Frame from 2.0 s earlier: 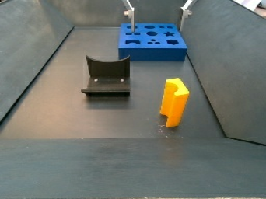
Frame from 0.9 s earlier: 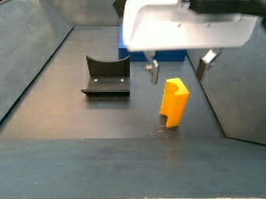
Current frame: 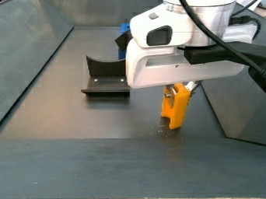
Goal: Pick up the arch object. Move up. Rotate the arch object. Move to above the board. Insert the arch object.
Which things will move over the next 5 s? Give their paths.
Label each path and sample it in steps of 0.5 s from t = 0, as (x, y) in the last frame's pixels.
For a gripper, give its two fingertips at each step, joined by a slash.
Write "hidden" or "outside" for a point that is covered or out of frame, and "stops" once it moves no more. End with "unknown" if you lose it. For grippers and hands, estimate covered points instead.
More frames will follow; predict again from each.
yellow arch block: (176, 106) (178, 103) (175, 101) (177, 88) (180, 70) (183, 49) (185, 25) (186, 0) (187, 2) (184, 23) (181, 36)
gripper: (166, 106)/(189, 102) (172, 103)/(188, 101) (169, 100)/(185, 98) (170, 90)/(187, 88) (173, 75)/(190, 73) (177, 47)/(193, 46) (177, 19)/(194, 18) outside outside (178, 21)/(194, 21) (175, 37)/(190, 37)

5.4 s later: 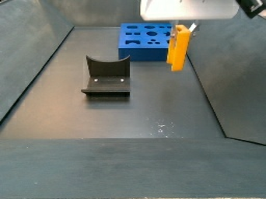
yellow arch block: (179, 47) (172, 67) stops
gripper: (173, 47)/(187, 46) (165, 56)/(190, 55) (163, 46)/(195, 46) (164, 39)/(198, 41) (165, 37)/(197, 44) (168, 35)/(195, 46) (172, 34)/(191, 47) (176, 34)/(186, 48) (176, 40)/(184, 54) (174, 50)/(182, 65) (174, 61)/(178, 70)

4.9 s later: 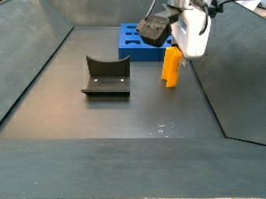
yellow arch block: (172, 67) (171, 57) (170, 47) (170, 31) (170, 16) (171, 1) hidden hidden hidden hidden hidden
gripper: (173, 57)/(180, 72) (173, 56)/(176, 63) (173, 40)/(176, 46) (173, 24)/(176, 30) (174, 6)/(178, 11) outside outside outside outside outside outside

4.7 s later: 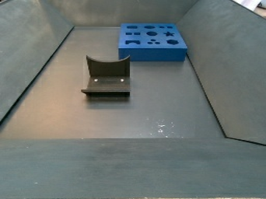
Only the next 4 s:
yellow arch block: hidden hidden hidden hidden (132, 2) (131, 13) (131, 24) (132, 27) (134, 27)
gripper: outside outside outside outside outside (125, 4)/(137, 5) (125, 22)/(136, 22) (125, 23)/(136, 23) (128, 24)/(139, 23)

